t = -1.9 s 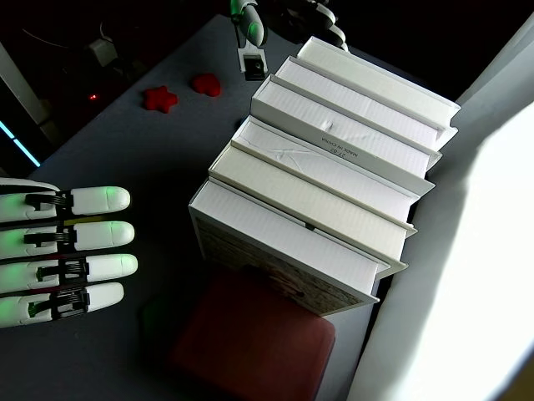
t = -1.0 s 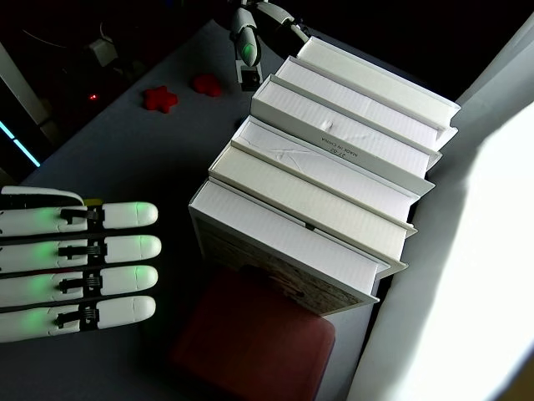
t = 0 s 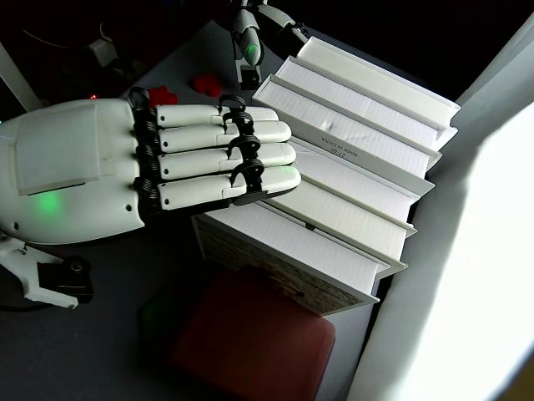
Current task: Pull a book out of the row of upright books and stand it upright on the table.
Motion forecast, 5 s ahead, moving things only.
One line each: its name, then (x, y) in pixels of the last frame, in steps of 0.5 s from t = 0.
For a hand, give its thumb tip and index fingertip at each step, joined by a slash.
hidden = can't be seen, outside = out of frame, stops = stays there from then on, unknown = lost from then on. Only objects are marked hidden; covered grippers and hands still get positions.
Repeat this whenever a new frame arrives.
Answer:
white book with photo cover: (314, 184) (315, 182) (270, 158) (216, 139) (205, 137) (205, 137) (205, 137) (205, 138) (205, 140) (191, 138) (156, 132)
book with cream pages: (300, 216) (301, 214) (301, 214) (301, 214) (301, 214) (301, 214) (301, 214) (300, 216) (299, 218) (294, 225) (284, 239)
book with brown patterned cover: (281, 249) (282, 246) (282, 246) (282, 246) (282, 246) (282, 246) (282, 246) (281, 249) (280, 251) (274, 259) (262, 274)
left robot hand: (174, 134)/(278, 119) (188, 127)/(269, 134) (118, 103)/(203, 97) (58, 83)/(135, 77) (43, 73)/(135, 34) (58, 73)/(147, 7) (95, 118)/(183, 3) (122, 136)/(197, 19) (147, 145)/(203, 40) (141, 141)/(186, 51) (89, 117)/(135, 47)

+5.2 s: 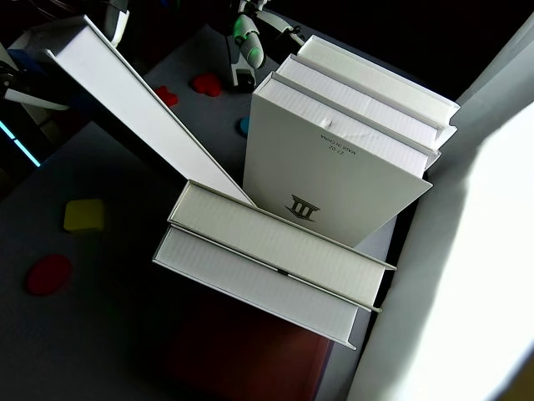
white book with photo cover: (142, 129) (108, 121) (114, 123) (141, 130) (159, 137) (177, 143) (182, 146) (183, 148) (139, 145) (98, 201) (96, 240)
white book with column logo: (330, 159) (330, 159) (330, 159) (330, 159) (330, 159) (330, 159) (334, 161) (338, 163) stops
left robot hand: (68, 108)/(114, 45) (40, 87)/(84, 28) (59, 94)/(110, 47) (96, 104)/(153, 72) (120, 107)/(177, 77) (144, 110)/(201, 83) (153, 114)/(218, 84) (160, 119)/(234, 85) (126, 92)/(258, 36) (136, 85)/(290, 16) (94, 84)/(260, 3)
right robot hand: (258, 68)/(305, 45) (256, 70)/(305, 46) (256, 74)/(303, 49) (258, 76)/(302, 51) (258, 78)/(302, 51) (258, 80)/(301, 52) (259, 79)/(301, 52) (260, 79)/(301, 52) (260, 75)/(301, 52) (259, 72)/(302, 50) (255, 65)/(306, 45)

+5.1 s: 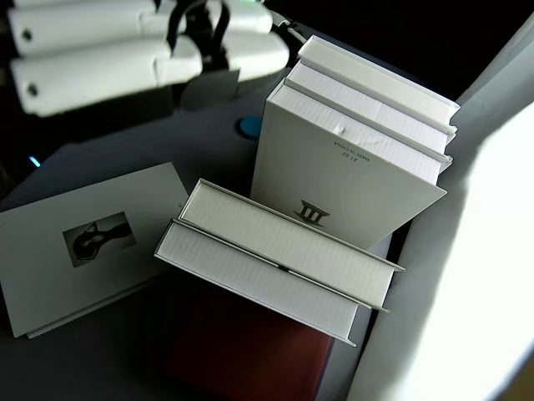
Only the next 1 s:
left robot hand: (83, 84)/(250, 0) (20, 160)/(146, 104) outside
right robot hand: (254, 63)/(307, 43) (244, 45)/(324, 41) (233, 27)/(330, 35)

